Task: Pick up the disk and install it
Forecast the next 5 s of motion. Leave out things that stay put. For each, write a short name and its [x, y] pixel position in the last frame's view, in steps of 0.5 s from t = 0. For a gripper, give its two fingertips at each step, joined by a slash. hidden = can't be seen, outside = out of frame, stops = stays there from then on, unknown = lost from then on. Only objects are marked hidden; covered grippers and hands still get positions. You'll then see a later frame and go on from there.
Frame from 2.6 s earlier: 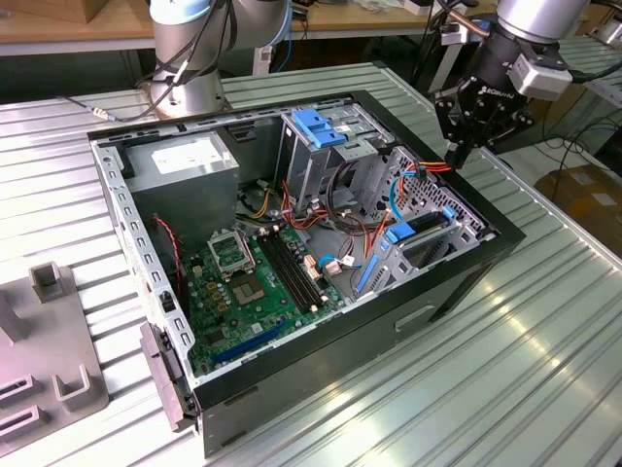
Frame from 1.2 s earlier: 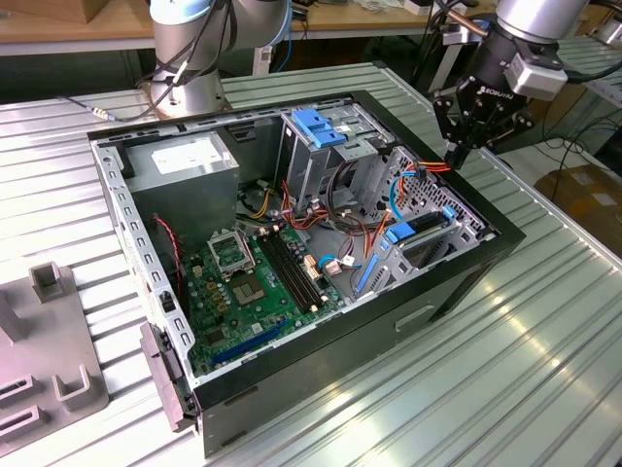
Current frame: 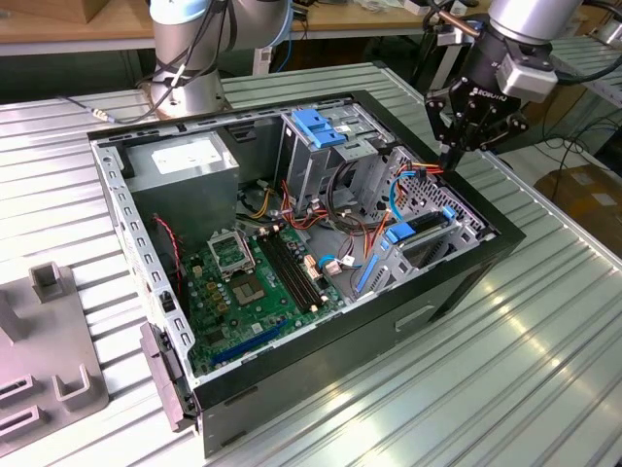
black SATA power connector: [446, 169] [446, 171] [446, 172] [445, 173] [445, 174] [444, 175] [443, 177] [443, 178] [441, 180] [439, 181] [437, 182]
gripper: [444, 163]/[448, 164] [444, 163]/[449, 164] [444, 164]/[449, 165] [445, 165]/[449, 166] [445, 166]/[450, 167] [444, 167]/[448, 169] [443, 168]/[448, 170] [444, 170]/[448, 172] [444, 171]/[448, 173] [439, 174]/[443, 176] [438, 175]/[442, 178]

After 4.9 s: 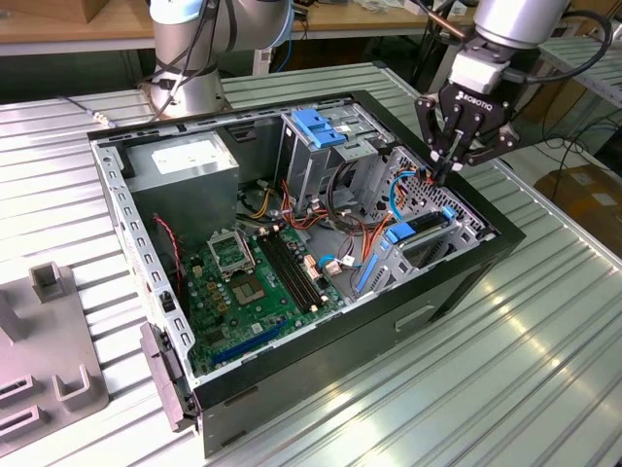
black SATA power connector: [437, 182] [436, 184] [435, 186] [433, 187] [433, 188] [431, 189] stops

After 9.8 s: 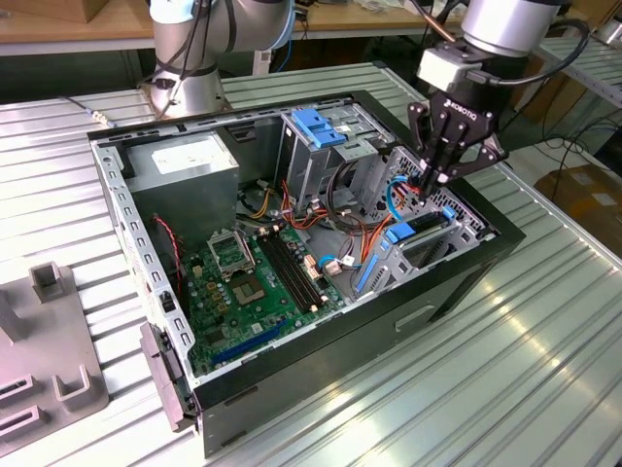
black SATA power connector: [423, 197] [424, 200] [426, 204] [427, 208] [429, 210] stops
gripper: [428, 187]/[432, 190] [430, 192]/[434, 195] [432, 194]/[435, 197] [432, 200]/[436, 203] [432, 201]/[436, 204] [434, 203]/[437, 206] stops

